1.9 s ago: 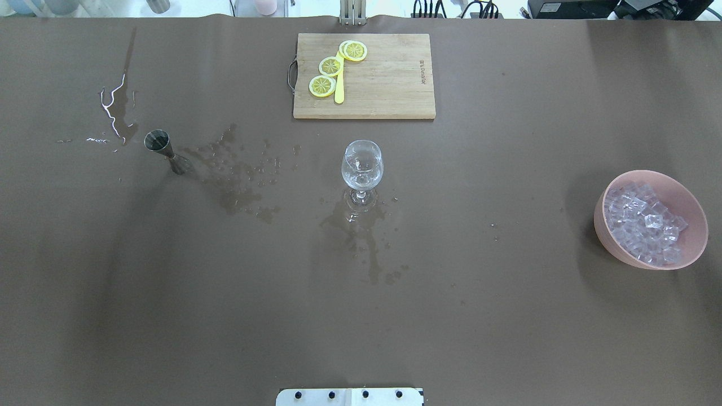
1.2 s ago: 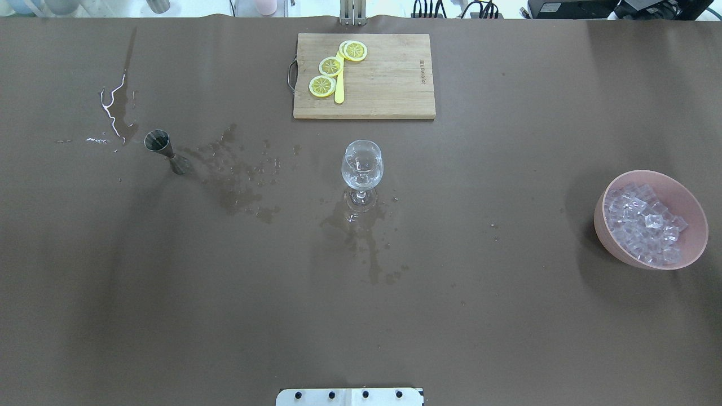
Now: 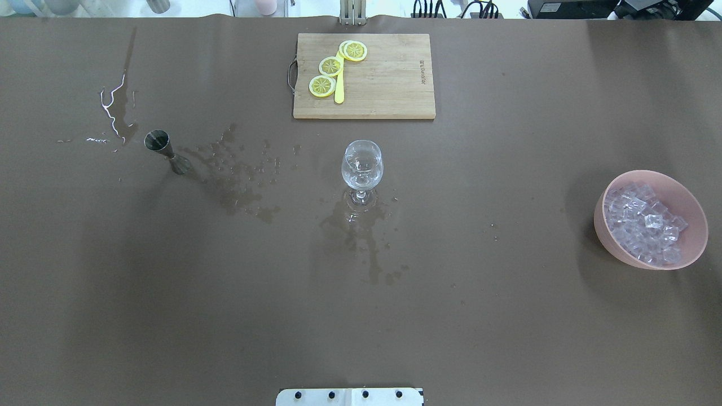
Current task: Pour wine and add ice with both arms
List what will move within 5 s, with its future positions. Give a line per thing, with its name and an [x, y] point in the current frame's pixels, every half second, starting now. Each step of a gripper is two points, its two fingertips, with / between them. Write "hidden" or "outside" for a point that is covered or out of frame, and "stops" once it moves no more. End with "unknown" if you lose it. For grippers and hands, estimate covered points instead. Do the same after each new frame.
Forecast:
robot's left gripper: outside outside [4, 126]/[61, 119] [66, 155]/[122, 144] [96, 191]/[148, 178] [126, 200]/[172, 186] [141, 197]/[185, 184] [147, 190]/[189, 178] [134, 173]/[176, 160] [150, 166]/[191, 153] [147, 162]/[188, 149]

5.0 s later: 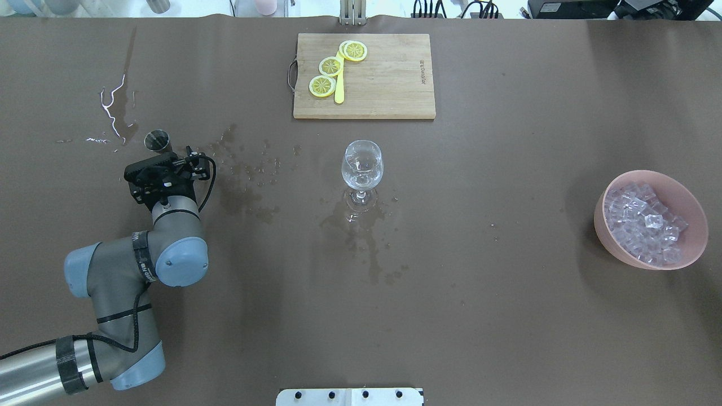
steel jigger: [167, 152] [167, 152] [167, 152] [166, 149] [165, 145] [164, 133] [164, 109] [168, 95] [186, 89] [195, 97] [199, 99]
robot's left gripper: [147, 163]/[188, 150] [145, 161]/[186, 148] [144, 154]/[182, 142] [145, 150]/[177, 139] [156, 145]/[171, 140] [162, 133]/[171, 130] [166, 103]/[176, 100] [171, 95]/[181, 92] [191, 89]/[201, 86] [209, 94]/[218, 91] [209, 97]/[219, 95]

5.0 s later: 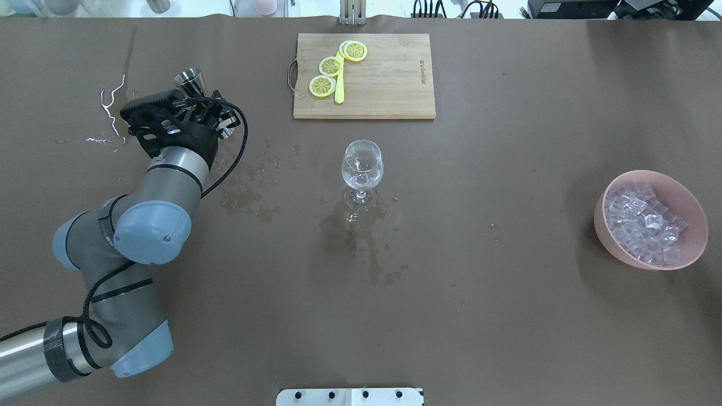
steel jigger: [199, 99] [206, 100] [254, 126] [299, 132] [316, 145] [331, 160] hidden hidden hidden hidden hidden
robot's left gripper: [209, 97]/[219, 95] [215, 97]/[224, 96] [263, 121]/[273, 122] [306, 127]/[316, 129] [323, 140]/[333, 142] [333, 154]/[344, 157] [344, 160]/[354, 164] [347, 170]/[358, 174] [347, 181]/[358, 185] [347, 183]/[358, 188] [343, 175]/[354, 180]

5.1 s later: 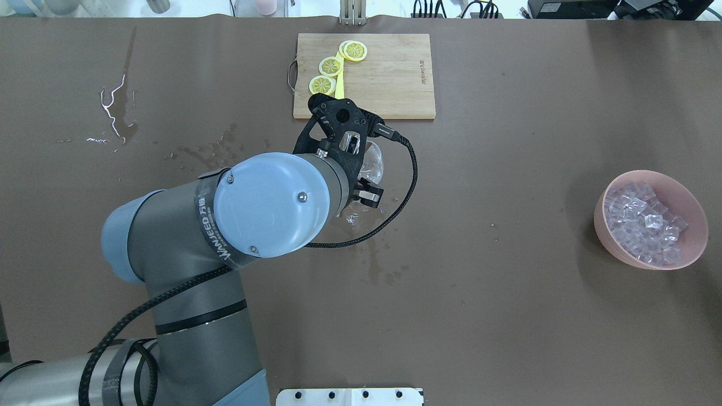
steel jigger: hidden [337, 167] [340, 168] [341, 164] [342, 155] hidden hidden [320, 131] [292, 114] [243, 85] [185, 68]
robot's left gripper: [341, 173]/[352, 178] [338, 166]/[348, 170] [336, 168]/[347, 173] [335, 163]/[346, 169] [328, 151]/[339, 157] [334, 145]/[345, 152] [332, 146]/[342, 153] [321, 144]/[332, 151] [302, 115]/[314, 119] [254, 86]/[265, 88] [190, 65]/[201, 63]

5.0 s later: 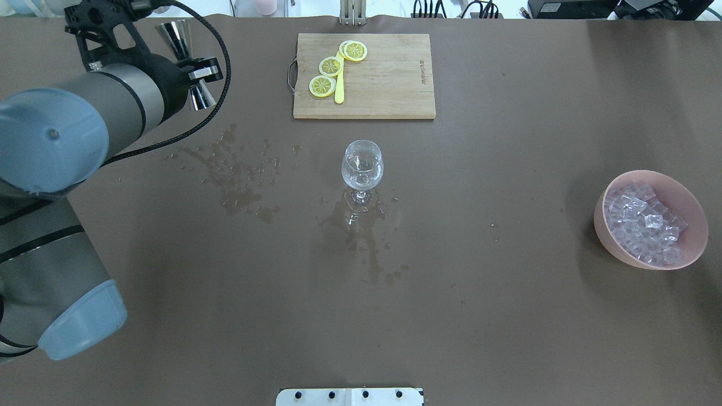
steel jigger: [187, 65] [170, 91] [183, 107] [194, 116] [190, 118] [195, 124] [201, 130] [201, 136] [200, 140] [200, 142] [201, 148]
robot's left gripper: [196, 66]/[207, 64] [170, 88]/[180, 84] [188, 108]/[198, 104] [195, 112]/[204, 108] [189, 110]/[198, 106] [188, 118]/[197, 115] [195, 123]/[204, 120] [196, 130]/[204, 127] [194, 133]/[203, 130] [193, 135]/[202, 132] [191, 138]/[203, 134]

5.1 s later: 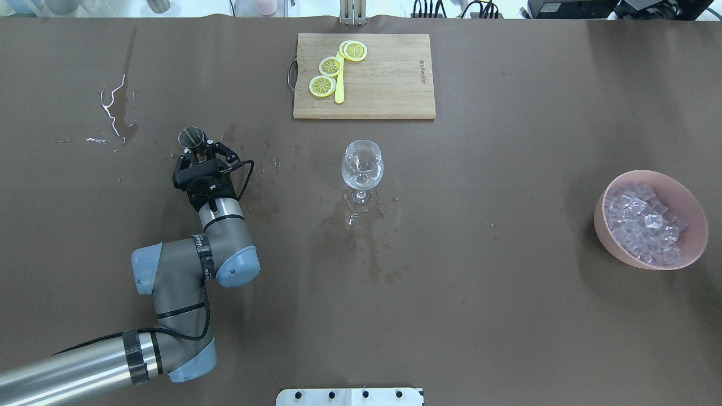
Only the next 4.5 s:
robot's left gripper: [191, 138]/[203, 134] [191, 140]/[205, 135] [182, 145]/[214, 134] [174, 146]/[215, 133] [167, 144]/[210, 131] [166, 141]/[211, 127] [156, 128]/[209, 120] [125, 112]/[183, 115] [61, 109]/[118, 123] outside/[57, 84]
robot's right gripper: outside outside outside outside outside outside outside [718, 121]/outside [690, 125]/outside [672, 157]/[720, 159]

